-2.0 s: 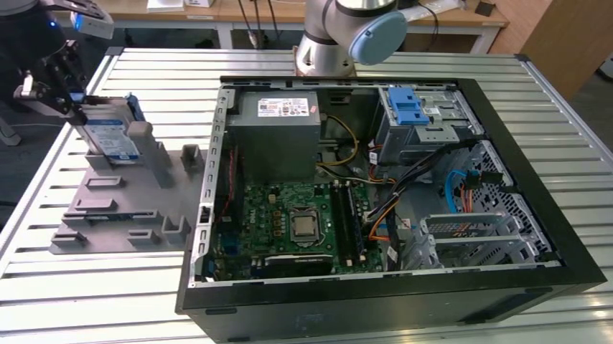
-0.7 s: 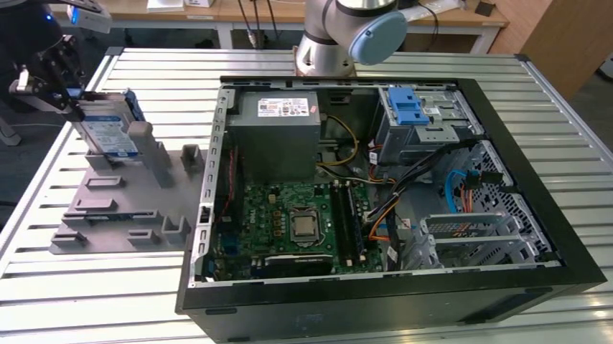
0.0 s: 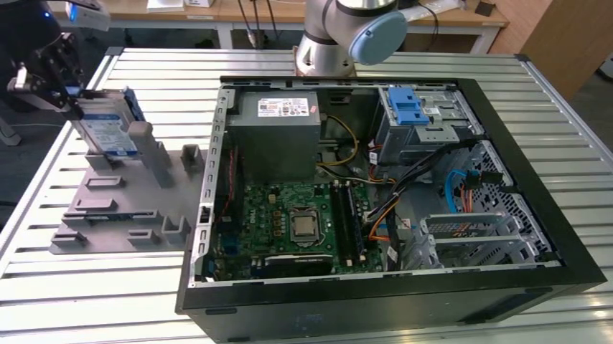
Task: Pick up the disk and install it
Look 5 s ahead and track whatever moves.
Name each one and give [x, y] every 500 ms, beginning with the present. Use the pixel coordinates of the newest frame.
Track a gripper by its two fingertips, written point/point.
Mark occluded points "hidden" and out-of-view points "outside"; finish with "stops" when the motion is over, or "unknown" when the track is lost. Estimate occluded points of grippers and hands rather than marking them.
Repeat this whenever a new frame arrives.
hard drive in blue caddy: [111, 126] [111, 124] [110, 123] [109, 122] [109, 122] [108, 121] [108, 120] [107, 119] stops
gripper: [86, 110]/[79, 122] [84, 108]/[78, 120] [84, 107]/[77, 118] [83, 106]/[77, 118] [83, 105]/[76, 117] [82, 105]/[75, 116] [82, 104]/[75, 115] [81, 103]/[74, 115] stops

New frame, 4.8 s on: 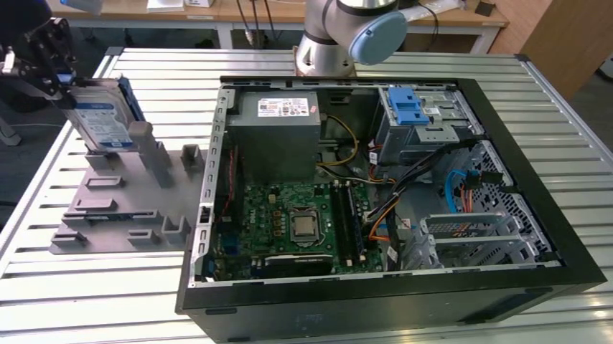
gripper: [79, 100]/[72, 111] [78, 98]/[71, 110] [77, 98]/[70, 109] [77, 97]/[70, 108] [76, 96]/[69, 107] [75, 94]/[68, 105] [74, 93]/[67, 105] stops

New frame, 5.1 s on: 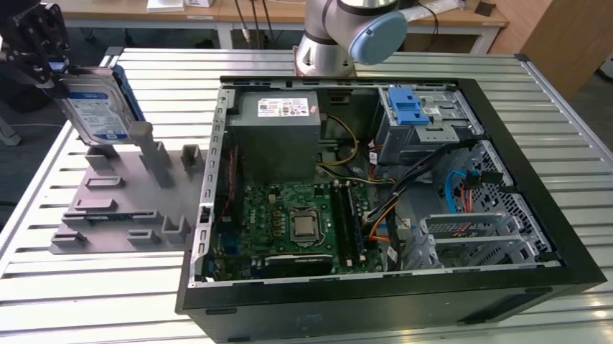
hard drive in blue caddy: [100, 105] [99, 104] [99, 103] [99, 103] [98, 102] [98, 101] [97, 100] [97, 99] [96, 98] [94, 94] [91, 88]
gripper: [72, 89]/[65, 101] [71, 88]/[64, 100] [70, 87]/[63, 99] [70, 86]/[63, 98] [70, 86]/[62, 97] [69, 85]/[62, 97] [68, 83]/[61, 95] [67, 82]/[60, 94] [67, 81]/[59, 93] [65, 79]/[58, 91] [62, 74]/[54, 85]

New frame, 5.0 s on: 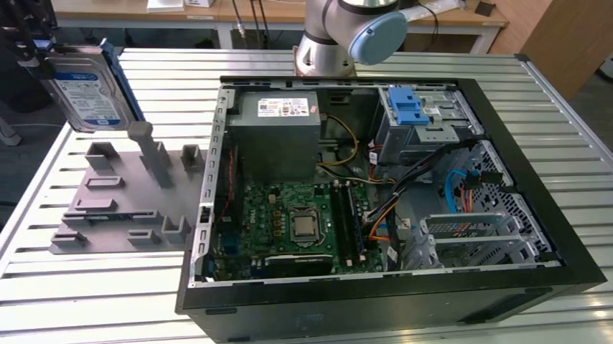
hard drive in blue caddy: [91, 88] [90, 85] [89, 83] [88, 81] [87, 80] [86, 78] [85, 76] stops
gripper: [62, 74]/[54, 85] [58, 68]/[50, 80] [56, 66]/[48, 77] [55, 64]/[47, 76] [54, 62]/[45, 74] [53, 60]/[44, 72] [51, 58]/[43, 70] stops

